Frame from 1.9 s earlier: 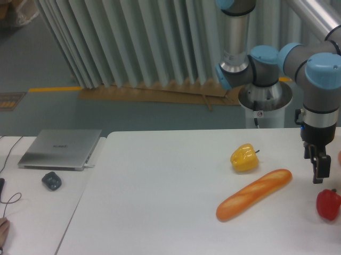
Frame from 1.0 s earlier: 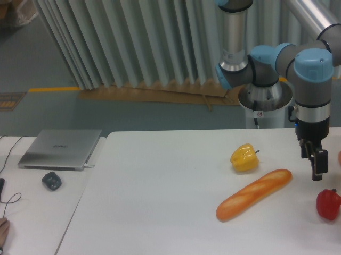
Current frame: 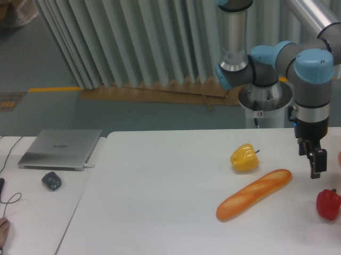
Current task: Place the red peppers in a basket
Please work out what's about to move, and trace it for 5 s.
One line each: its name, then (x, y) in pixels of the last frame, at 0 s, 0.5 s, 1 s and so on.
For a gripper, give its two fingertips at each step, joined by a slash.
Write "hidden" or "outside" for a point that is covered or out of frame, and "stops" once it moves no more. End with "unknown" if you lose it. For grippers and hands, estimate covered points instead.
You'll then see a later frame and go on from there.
gripper: (315, 178)/(303, 156) (314, 181)/(295, 160) (314, 187)/(287, 169) (331, 189)/(303, 172) (334, 197)/(305, 180) outside/(311, 184) outside/(311, 185) outside/(315, 192) outside/(320, 199) outside/(319, 200) outside/(319, 202)

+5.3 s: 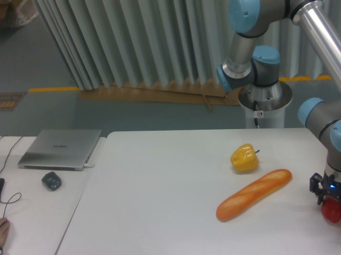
red bell pepper: (332, 209) (334, 206) (333, 193) (336, 184) hidden hidden hidden hidden hidden hidden hidden
gripper: outside/(321, 205) outside/(327, 206) outside/(327, 192) outside/(333, 181) outside outside outside outside outside outside outside

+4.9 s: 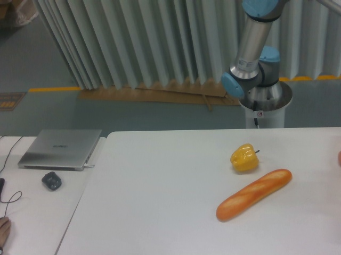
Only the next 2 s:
gripper: outside outside outside outside/(337, 148) (316, 173)/(307, 150)

